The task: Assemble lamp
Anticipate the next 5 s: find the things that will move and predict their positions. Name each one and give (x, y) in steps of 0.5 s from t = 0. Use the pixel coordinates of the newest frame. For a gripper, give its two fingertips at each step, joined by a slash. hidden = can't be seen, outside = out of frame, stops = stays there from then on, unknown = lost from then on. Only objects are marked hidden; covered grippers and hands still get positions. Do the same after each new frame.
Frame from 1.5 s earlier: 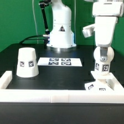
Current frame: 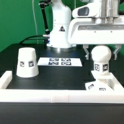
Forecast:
white lamp bulb: (101, 59) (102, 59) (103, 59) (104, 59) (103, 60) stops
gripper: (92, 59)/(111, 59) (93, 58)/(111, 60) (97, 58)/(111, 61) (100, 57)/(112, 61) (95, 59)/(115, 61) (93, 60)/(116, 59) (92, 61)/(115, 59) (95, 61)/(110, 58) (101, 62)/(107, 58) (105, 62)/(103, 58) (105, 62)/(102, 58)

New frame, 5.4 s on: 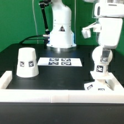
white lamp bulb: (102, 60) (103, 59) (105, 59) (103, 59) (102, 59) (102, 59) (103, 59) (104, 59) (104, 59) (102, 59) (101, 59)
gripper: (104, 62)/(102, 58) (100, 61)/(107, 59) (97, 59)/(113, 58) (94, 58)/(112, 59) (92, 59)/(111, 60) (95, 58)/(111, 61) (98, 58)/(110, 61) (103, 57)/(109, 61) (106, 57)/(110, 62) (105, 56)/(112, 62) (107, 50)/(120, 54)

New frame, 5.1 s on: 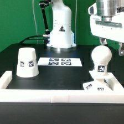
gripper: (106, 50)/(120, 54) (99, 49)/(117, 53) (74, 50)/(92, 53) (75, 51)/(94, 53) (51, 52)/(71, 53) (48, 52)/(68, 52) (35, 48)/(54, 48) (27, 47)/(45, 48) (27, 51)/(45, 52) (29, 53)/(44, 54) (35, 54)/(37, 55)

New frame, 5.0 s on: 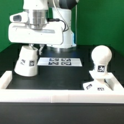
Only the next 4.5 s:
white lamp shade: (28, 62) (35, 60) (54, 50) (63, 43) (72, 37) (92, 23) (99, 32) (99, 42) (100, 52) (101, 60)
gripper: (35, 54)/(37, 55) (45, 52)/(46, 52) (69, 38)/(70, 38) (71, 35)/(73, 35) (87, 25)/(89, 24) (104, 11)/(106, 11) (111, 22)/(113, 22) (113, 40)/(115, 40) (114, 46)/(115, 46) (106, 45)/(116, 45)

